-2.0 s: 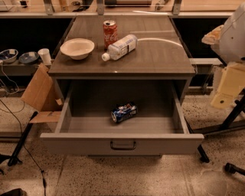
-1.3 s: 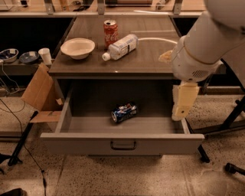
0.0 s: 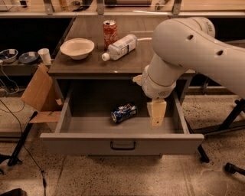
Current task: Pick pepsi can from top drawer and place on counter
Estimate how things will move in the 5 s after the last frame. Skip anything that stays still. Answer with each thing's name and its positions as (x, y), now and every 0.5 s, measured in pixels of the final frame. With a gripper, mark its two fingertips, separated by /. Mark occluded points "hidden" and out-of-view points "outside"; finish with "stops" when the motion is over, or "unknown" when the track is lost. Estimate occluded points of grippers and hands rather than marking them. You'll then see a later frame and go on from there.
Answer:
robot gripper with yellow fingers: (155, 127)/(133, 80) (144, 124)/(123, 80) (134, 121)/(112, 80) (131, 121)/(111, 82) (127, 120)/(109, 85) (127, 122)/(110, 89) (127, 125)/(112, 93) (125, 129)/(112, 96) (122, 127)/(114, 102) (121, 124)/(116, 106) (122, 123)/(117, 104)

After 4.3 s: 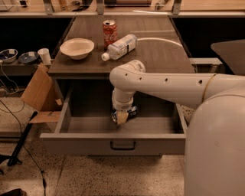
blue pepsi can: (125, 113) (127, 112) (132, 112) (136, 109) (138, 100) (133, 83) (128, 65) (127, 60) (127, 59) (133, 59) (137, 59)
robot gripper with yellow fingers: (120, 124)/(115, 106) (121, 123)/(116, 105) (126, 125)/(119, 104) (130, 122)/(124, 100) (131, 114)/(126, 90) (124, 98)/(120, 73) (118, 80)/(116, 54) (117, 72)/(115, 48) (117, 69)/(117, 47) (123, 69)/(122, 47) (127, 69)/(126, 47)

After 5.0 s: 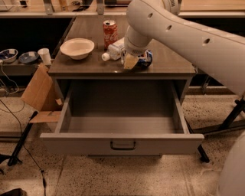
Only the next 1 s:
blue pepsi can: (137, 59) (140, 59) (142, 59)
robot gripper with yellow fingers: (127, 69)/(126, 47) (130, 68)/(129, 47) (134, 68)/(132, 47)

